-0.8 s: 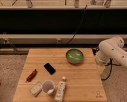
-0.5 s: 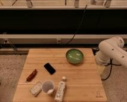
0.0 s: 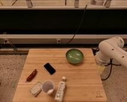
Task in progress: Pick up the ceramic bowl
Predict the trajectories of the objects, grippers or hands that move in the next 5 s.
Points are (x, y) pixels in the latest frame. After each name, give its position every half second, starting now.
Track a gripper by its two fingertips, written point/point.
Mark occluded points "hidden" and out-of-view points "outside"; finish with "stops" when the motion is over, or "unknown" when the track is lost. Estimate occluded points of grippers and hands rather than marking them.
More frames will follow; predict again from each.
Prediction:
robot's right gripper: (98, 74)/(94, 59) (98, 74)/(94, 59) (95, 71)/(91, 57) (92, 69)/(88, 56) (90, 67)/(84, 55) (88, 67)/(82, 54) (86, 67)/(79, 55) (85, 68)/(77, 56) (83, 68)/(76, 57) (82, 68)/(75, 58) (82, 69)/(74, 59)

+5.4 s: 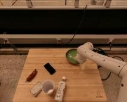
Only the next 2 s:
robot's right gripper: (82, 70)/(74, 60) (82, 70)/(75, 61) (82, 70)/(75, 62) (80, 68)/(77, 65) (79, 66)/(78, 65)

